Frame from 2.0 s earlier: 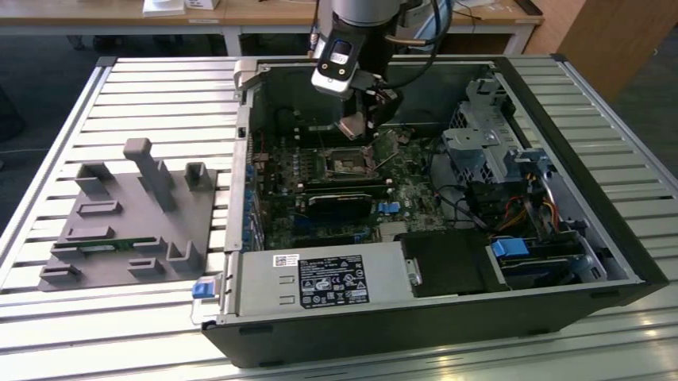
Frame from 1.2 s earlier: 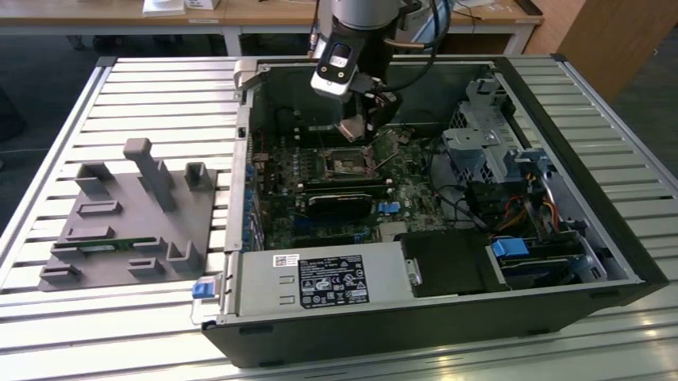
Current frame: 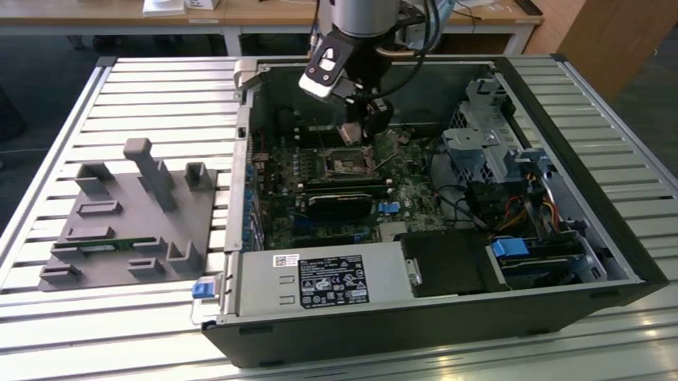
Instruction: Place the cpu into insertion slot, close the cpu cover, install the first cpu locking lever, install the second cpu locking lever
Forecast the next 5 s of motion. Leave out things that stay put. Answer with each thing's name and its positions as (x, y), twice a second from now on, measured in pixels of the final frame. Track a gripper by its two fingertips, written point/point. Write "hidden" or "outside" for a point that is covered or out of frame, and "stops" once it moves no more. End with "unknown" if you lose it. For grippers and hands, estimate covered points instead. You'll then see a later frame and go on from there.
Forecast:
gripper: (365, 143)/(354, 124) (364, 146)/(356, 126) (363, 148)/(357, 128) (362, 150)/(358, 129) (362, 151)/(358, 131) (361, 152)/(359, 132) (360, 153)/(359, 133) stops

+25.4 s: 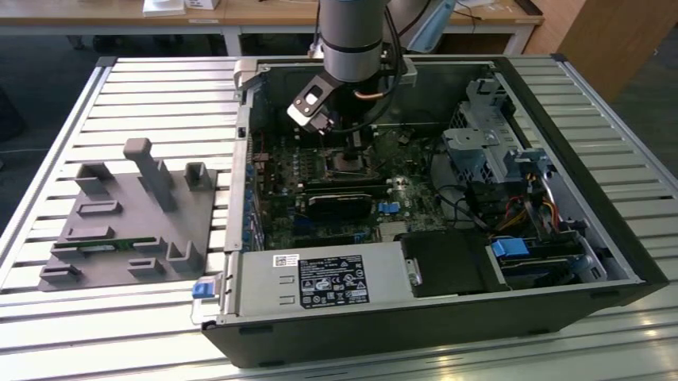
gripper: (350, 159)/(350, 158) (350, 158)/(350, 157) (350, 157)/(350, 156) (351, 155)/(351, 155) (351, 152)/(351, 152) (351, 148)/(351, 148) (352, 142)/(352, 142) (352, 142)/(352, 142) (353, 146)/(353, 146) (359, 146)/(359, 145) (360, 142)/(360, 142)

